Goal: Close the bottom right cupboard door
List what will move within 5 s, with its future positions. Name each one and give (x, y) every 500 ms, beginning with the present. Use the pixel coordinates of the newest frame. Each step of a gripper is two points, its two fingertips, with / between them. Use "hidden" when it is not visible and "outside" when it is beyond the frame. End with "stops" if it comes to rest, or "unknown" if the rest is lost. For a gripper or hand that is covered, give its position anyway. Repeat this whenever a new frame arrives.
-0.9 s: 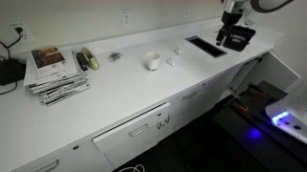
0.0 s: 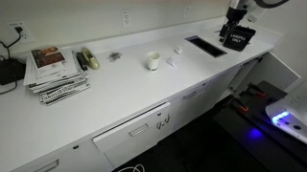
gripper: (229, 33)/(222, 41) (259, 32)/(248, 36) (267, 34)/(254, 37) (283, 35)/(268, 36) outside/(294, 36) outside/(292, 42) (304, 48)/(290, 42) outside/(299, 48) (304, 60)/(301, 57) (300, 63)/(300, 63) (295, 68)/(295, 68)

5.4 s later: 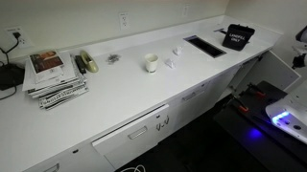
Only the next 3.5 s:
white cupboard door: (266, 85) (263, 84) (256, 83) (249, 82) (241, 80) (240, 79) stops
gripper: (292, 69)/(292, 69) (285, 71)/(285, 71) (276, 68)/(276, 68) (261, 61)/(261, 61) (259, 58)/(259, 58) (283, 51)/(283, 51) (299, 44)/(299, 44) (303, 42)/(303, 42)

